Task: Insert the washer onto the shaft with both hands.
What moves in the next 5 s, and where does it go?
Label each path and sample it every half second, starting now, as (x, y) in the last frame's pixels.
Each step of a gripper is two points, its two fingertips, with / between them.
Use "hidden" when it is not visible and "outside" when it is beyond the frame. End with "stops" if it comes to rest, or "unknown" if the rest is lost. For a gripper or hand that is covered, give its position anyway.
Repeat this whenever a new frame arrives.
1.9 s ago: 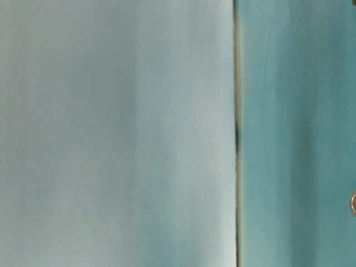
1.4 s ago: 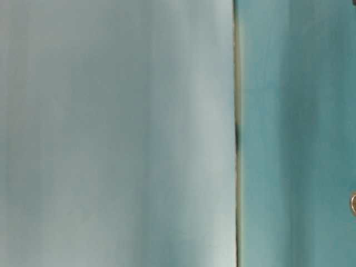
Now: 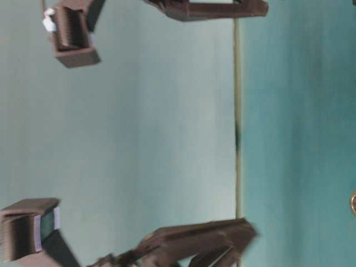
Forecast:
left gripper: (256, 233)/(245, 220) (326, 236)/(293, 219) (348, 218)/(312, 205) (355, 208)/(339, 195) (355, 210)/(346, 198) (355, 211)/(348, 198) (355, 212)/(350, 198) (355, 212)/(350, 199) (355, 212)/(350, 199) (355, 211)/(352, 199) (355, 207)/(355, 200)
right gripper: (284, 0)/(267, 8) (322, 0)/(301, 8) (351, 0)/(328, 14) (355, 0)/(334, 18) (355, 0)/(337, 19) (355, 0)/(340, 20) (355, 0)/(344, 11) (355, 0)/(345, 9) (355, 0)/(345, 9) (355, 0)/(345, 9) (355, 0)/(349, 8)

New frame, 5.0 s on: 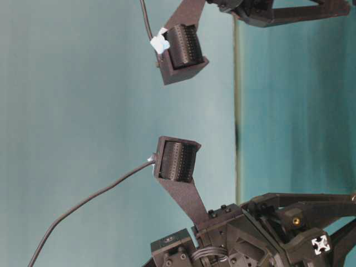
silver metal washer: (354, 204) (355, 202) (355, 200) (350, 199) (344, 199) (261, 199) (226, 189) (222, 177) (223, 149) (231, 121) (241, 109)
dark threaded metal shaft: (355, 3) hidden hidden hidden (352, 27) (297, 46) (273, 45) (267, 48) (267, 55) (267, 66) (267, 72)
left gripper: (355, 207)/(355, 200) (355, 206)/(355, 200) (355, 204)/(355, 200) (355, 204)/(352, 199) (354, 203)/(348, 198) (270, 203)/(264, 198) (235, 192)/(229, 189) (230, 180)/(224, 177) (231, 150)/(225, 148) (238, 119)/(233, 119) (249, 105)/(243, 106)
right gripper: (355, 0)/(349, 8) (355, 0)/(353, 6) (355, 0)/(355, 4) (355, 5)/(355, 10) (355, 10)/(355, 16) (315, 29)/(307, 33) (291, 32)/(282, 35) (285, 37)/(277, 39) (287, 44)/(278, 46) (286, 56)/(278, 57) (286, 63)/(278, 64)

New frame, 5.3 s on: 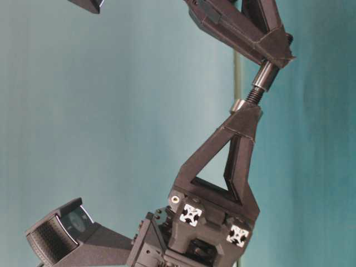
silver metal washer: (246, 110) (254, 103) (261, 97) (266, 95) (274, 87) (279, 81) (279, 81) (279, 84) (279, 87) stops
dark threaded metal shaft: (270, 71) (270, 73) (270, 75) (276, 79) (279, 81) (280, 81) (280, 81) (280, 84) stops
left gripper: (254, 105)/(249, 106) (262, 98)/(256, 99) (269, 91)/(264, 93) (275, 88)/(269, 91) (283, 80)/(276, 83) (287, 75)/(281, 78) (288, 75)/(281, 78) (297, 78)/(276, 86) (294, 88)/(269, 98) (279, 135)/(257, 136) (265, 201)/(245, 190)
right gripper: (289, 62)/(280, 63) (289, 64)/(280, 65) (289, 66)/(280, 67) (295, 71)/(286, 72) (298, 73)/(288, 74) (300, 73)/(290, 74) (300, 73)/(290, 73) (298, 74)/(288, 75) stops

